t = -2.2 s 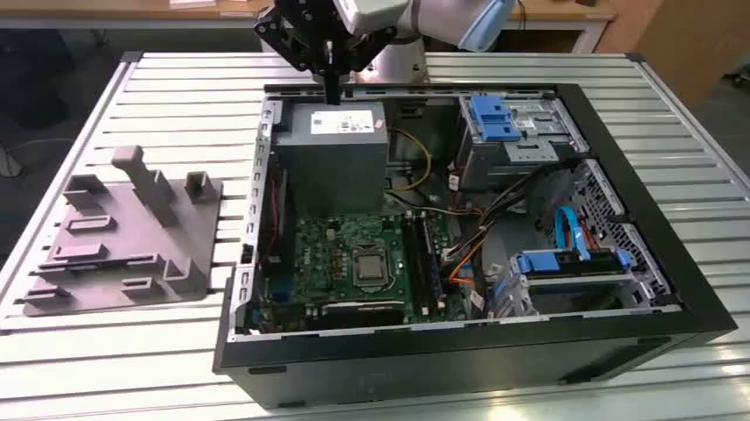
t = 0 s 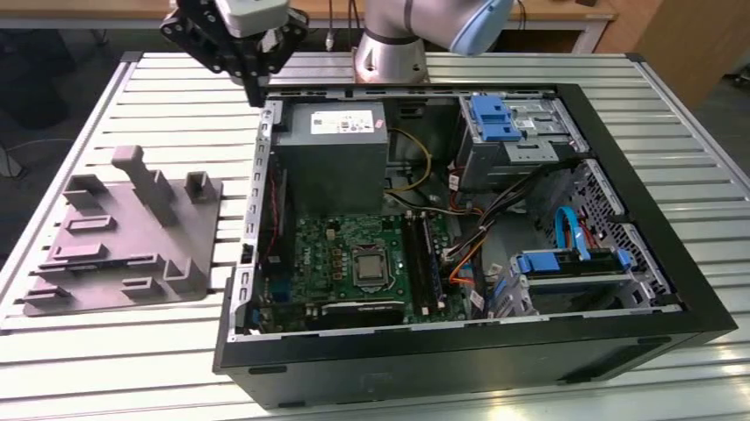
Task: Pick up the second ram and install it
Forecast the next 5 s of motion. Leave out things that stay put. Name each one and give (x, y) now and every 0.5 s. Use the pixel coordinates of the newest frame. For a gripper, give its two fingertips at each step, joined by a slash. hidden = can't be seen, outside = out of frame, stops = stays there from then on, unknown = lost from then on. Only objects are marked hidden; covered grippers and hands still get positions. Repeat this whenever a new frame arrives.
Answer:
gripper: (258, 108)/(258, 108) (237, 110)/(237, 110) (221, 111)/(221, 111) (202, 112)/(202, 112) (179, 115)/(179, 115) (158, 123)/(158, 123) (147, 133)/(147, 133) (140, 146)/(139, 146) (134, 158)/(133, 158) (126, 169)/(126, 169) (115, 180)/(115, 180)

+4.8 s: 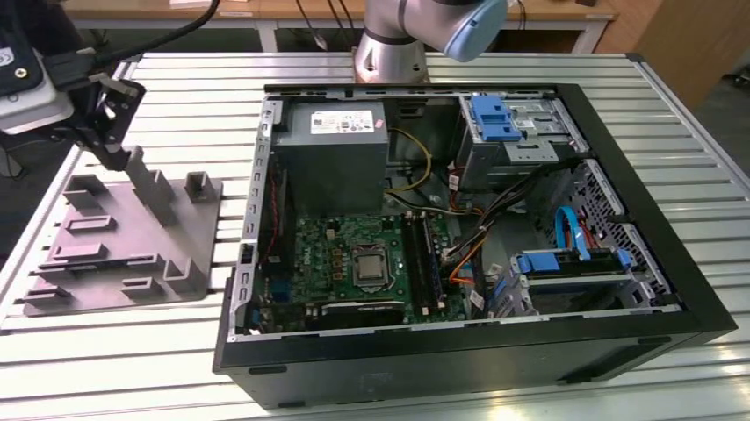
gripper: (119, 176)/(119, 176) (110, 185)/(110, 185) (108, 192)/(108, 192) (106, 197)/(106, 197) (106, 202)/(106, 202) (103, 208)/(103, 208) (102, 214)/(102, 214) (104, 219)/(104, 219) (105, 225)/(105, 225) (107, 230)/(107, 230) (108, 233)/(108, 233)

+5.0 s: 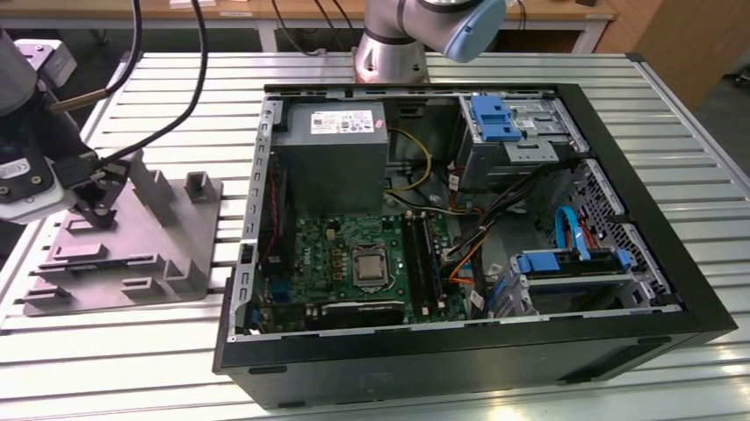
gripper: (108, 233)/(108, 233) (106, 237)/(106, 237) (100, 241)/(100, 241) (99, 247)/(99, 247) (99, 254)/(99, 254) (101, 259)/(101, 259) (103, 264)/(103, 264) stops

